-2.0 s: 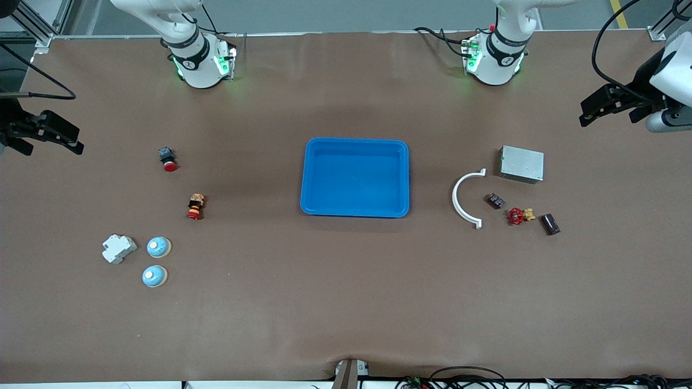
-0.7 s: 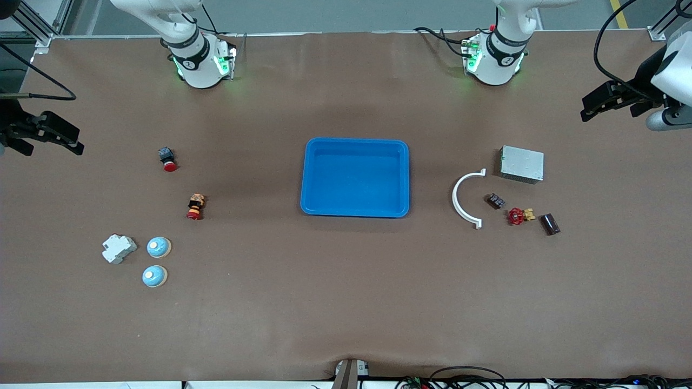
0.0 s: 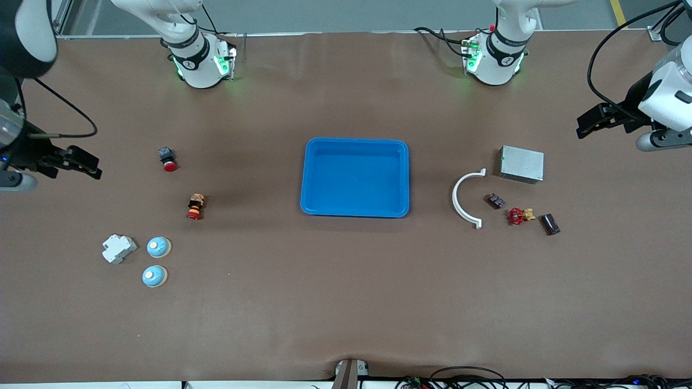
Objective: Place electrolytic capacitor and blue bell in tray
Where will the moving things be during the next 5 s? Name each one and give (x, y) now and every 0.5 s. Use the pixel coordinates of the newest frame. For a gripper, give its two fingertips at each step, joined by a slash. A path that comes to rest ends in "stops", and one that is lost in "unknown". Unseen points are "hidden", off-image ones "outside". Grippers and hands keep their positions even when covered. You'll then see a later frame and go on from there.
blue bell: (159, 247) (159, 247) (159, 247) (159, 247) (159, 247) (159, 247) (165, 246) (183, 234) (226, 212) (273, 184) (303, 167)
dark brown electrolytic capacitor: (550, 224) (550, 224) (550, 224) (550, 224) (550, 224) (550, 224) (550, 224) (550, 224) (551, 224) (556, 219) (542, 211)
robot's left gripper: (580, 135)/(624, 130) (592, 161)/(634, 154) (577, 178)/(615, 171) (562, 193)/(595, 186) (551, 213)/(578, 204) (549, 232)/(574, 221) (545, 230)/(563, 221) (543, 227)/(558, 220) (546, 225)/(554, 221) (550, 224)/(557, 221) (543, 209)/(551, 206)
robot's right gripper: (59, 175)/(99, 176) (100, 201)/(133, 202) (127, 230)/(157, 231) (133, 248)/(162, 248) (140, 248)/(167, 248) (143, 248)/(167, 249) (151, 247)/(169, 248) (167, 233)/(185, 237) (213, 214)/(231, 222) (267, 176)/(284, 187) (291, 161)/(308, 172)

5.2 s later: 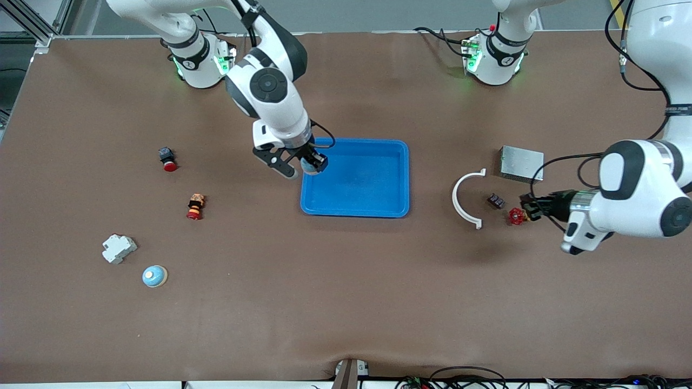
blue bell: (311, 164) (323, 160) (331, 160) (336, 162) (338, 166) stops
dark brown electrolytic capacitor: (530, 206) (476, 198) (425, 193) (396, 187) (385, 179) (384, 172) stops
robot's left gripper: (522, 205)/(530, 201) (473, 194)/(481, 188) (417, 189)/(425, 183) (390, 183)/(396, 177) (384, 172)/(390, 166) (381, 169)/(388, 161) (380, 187)/(398, 165) (431, 198)/(452, 172) (504, 202)/(530, 180) (503, 211)/(522, 190) (492, 208)/(505, 191)
robot's right gripper: (302, 158)/(318, 169) (312, 154)/(328, 164) (322, 155)/(336, 165) (325, 156)/(339, 166) (329, 162)/(342, 172) (325, 162)/(345, 177) (322, 169)/(344, 183) (300, 185)/(325, 195) (231, 206)/(262, 213) (183, 213)/(216, 216) (137, 231)/(171, 231)

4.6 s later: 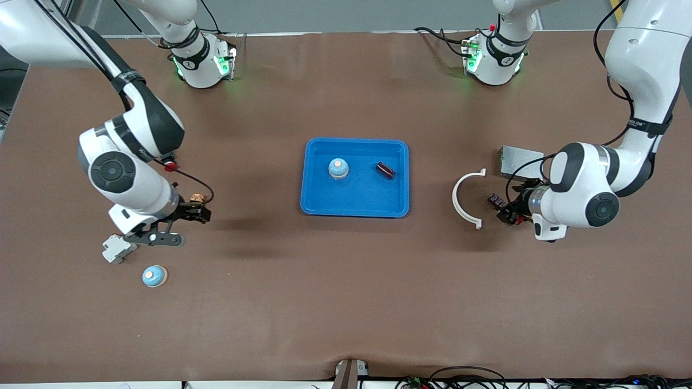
blue bell: (155, 277) (155, 277) (155, 277) (155, 277) (155, 277) (155, 277) (155, 277) (157, 276) (177, 269) (197, 261) (245, 237)
small black electrolytic capacitor: (495, 201) (495, 201) (496, 202) (498, 206) (484, 206) (456, 205) (421, 198) (386, 191) stops
robot's left gripper: (498, 210)/(514, 190) (491, 209)/(503, 193) (493, 207)/(501, 197) (496, 208)/(502, 200) (503, 212)/(510, 203) (460, 209)/(465, 199) (416, 198)/(420, 188) (386, 193)/(390, 184) (383, 191)/(387, 181) (384, 198)/(391, 177) (383, 207)/(392, 180)
robot's right gripper: (170, 217)/(203, 220) (124, 237)/(158, 236) (115, 251)/(145, 251) (131, 259)/(160, 261) (133, 267)/(162, 269) (142, 271)/(170, 273) (139, 274)/(167, 276) (144, 276)/(163, 277) (151, 275)/(170, 277) (188, 257)/(207, 263) (236, 239)/(253, 248)

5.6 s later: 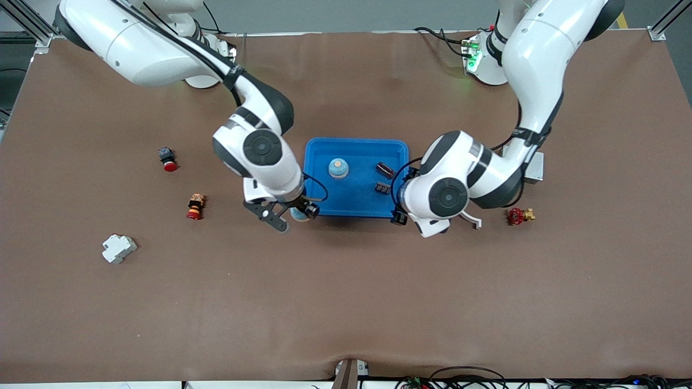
blue bell: (301, 211) (313, 198) (325, 192) (329, 192) stops
robot's left gripper: (393, 211)/(403, 181) (426, 221)/(442, 191) (485, 221)/(512, 195) (537, 206)/(573, 187) (577, 167)/(621, 154) (596, 134)/(641, 127) (584, 117)/(629, 113) (592, 117)/(637, 112) stops
robot's right gripper: (291, 204)/(308, 215) (305, 190)/(321, 201) (319, 184)/(333, 195) (322, 186)/(336, 196) (321, 188)/(335, 198) (323, 187)/(336, 197) (324, 186)/(338, 196) (324, 186)/(338, 198) (321, 186)/(342, 202) (318, 192)/(340, 208) (294, 191)/(319, 208)

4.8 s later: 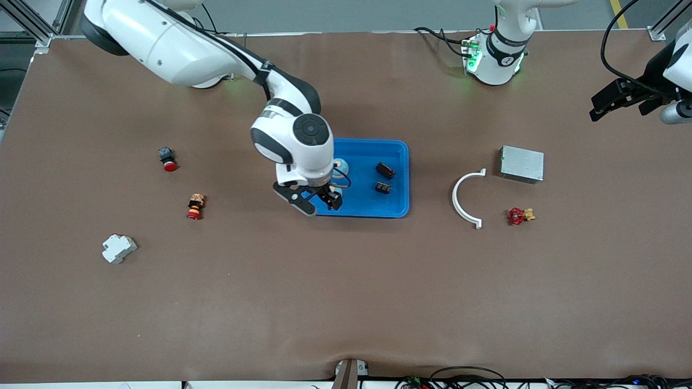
robot's right gripper: (305, 190)/(329, 207) (256, 198)/(284, 214) (223, 207)/(252, 221) (200, 215)/(230, 226) (177, 227)/(208, 234) (171, 233)/(205, 238) (124, 226)/(161, 227) (71, 205)/(113, 204) (51, 183)/(95, 183) (38, 170)/(82, 171) (36, 167)/(80, 167)

